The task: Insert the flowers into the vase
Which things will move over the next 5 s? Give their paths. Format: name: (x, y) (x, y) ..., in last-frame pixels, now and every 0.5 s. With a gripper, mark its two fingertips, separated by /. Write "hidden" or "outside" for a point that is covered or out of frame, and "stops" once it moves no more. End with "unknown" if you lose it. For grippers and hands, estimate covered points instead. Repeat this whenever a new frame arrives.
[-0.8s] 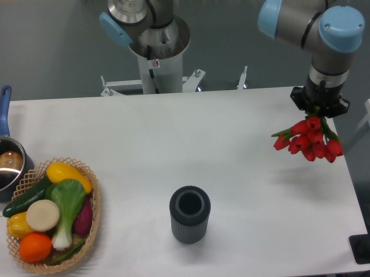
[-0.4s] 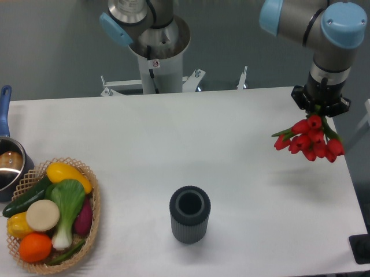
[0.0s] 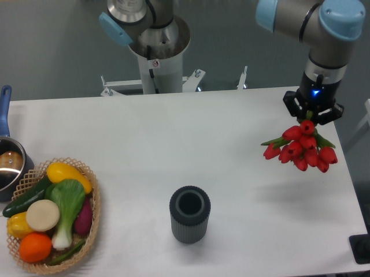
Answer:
red tulip bouquet: (301, 147) (294, 153) (283, 152) (276, 147) (263, 138) (241, 162) (222, 182) (217, 191) (213, 200) (205, 206) (195, 204)
gripper: (304, 129)/(304, 129) (292, 142)/(292, 142) (274, 148)/(274, 148) (265, 151)/(262, 150) (251, 142)/(247, 140) (231, 169)/(225, 165) (211, 184)/(206, 180) (208, 186)/(202, 181) (210, 197)/(205, 193) (204, 202)/(198, 198) (196, 202)/(189, 196)

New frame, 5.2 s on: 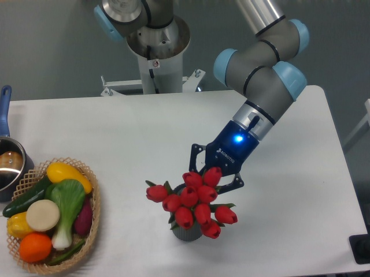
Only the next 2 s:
red tulip bouquet: (192, 204) (183, 203) stops
gripper: (195, 201)/(187, 195) (208, 203)/(179, 180) (228, 190)/(196, 167) (265, 171)/(229, 153) (307, 151)/(269, 144)

